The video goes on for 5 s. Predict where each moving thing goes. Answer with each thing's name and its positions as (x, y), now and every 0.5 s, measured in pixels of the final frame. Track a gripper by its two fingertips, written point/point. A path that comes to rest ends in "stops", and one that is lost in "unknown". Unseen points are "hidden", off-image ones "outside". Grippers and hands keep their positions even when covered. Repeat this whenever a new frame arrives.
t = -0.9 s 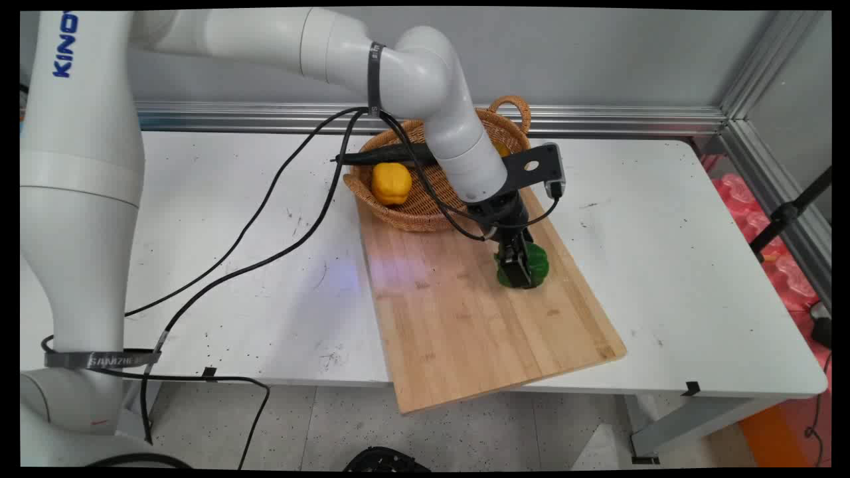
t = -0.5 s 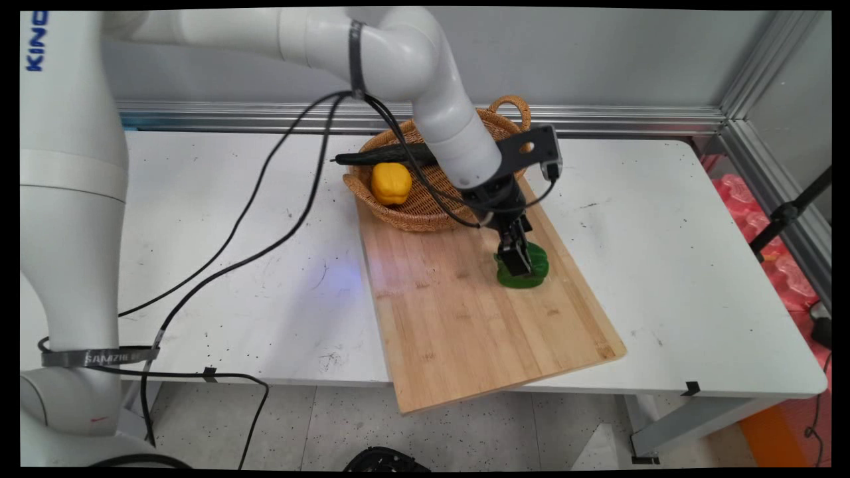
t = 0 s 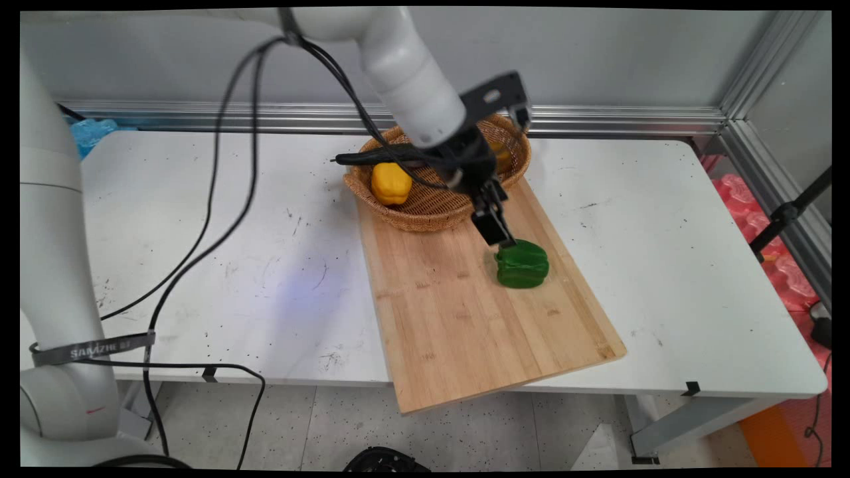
brownish-yellow potato: (491, 159) (491, 159) (491, 159) (491, 159) (491, 159) (491, 159) (491, 159) (491, 160) (490, 163) (488, 148) (481, 129)
robot gripper: (506, 246)/(499, 207) (464, 211)/(454, 175) (435, 166)/(426, 141) (422, 134)/(414, 116) (442, 128)/(434, 111) (463, 132)/(455, 113) (486, 153)/(477, 131) (504, 173)/(495, 148) (503, 174)/(495, 155) (500, 158)/(493, 139) (493, 139)/(486, 119)

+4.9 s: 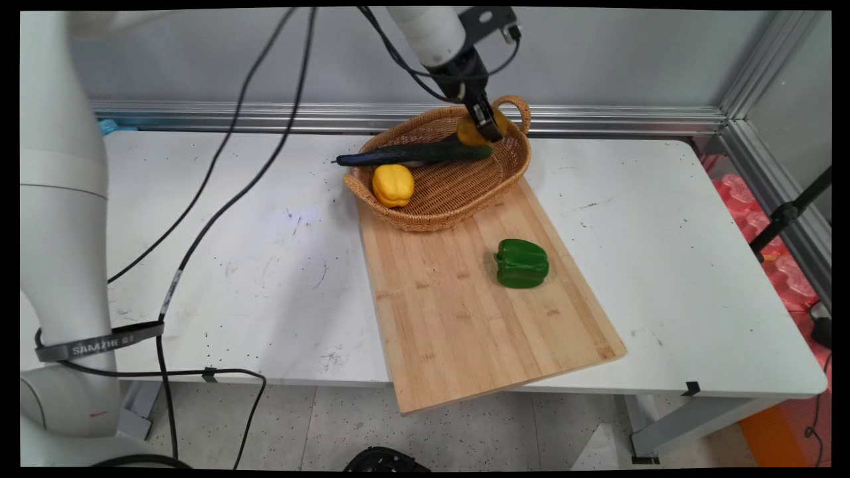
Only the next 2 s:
brownish-yellow potato: (482, 129) (474, 134) (469, 173) (480, 222) (506, 273)
robot gripper: (494, 138)/(487, 118) (486, 148)/(479, 123) (481, 192)/(476, 162) (493, 245)/(485, 212) (518, 296)/(510, 262)

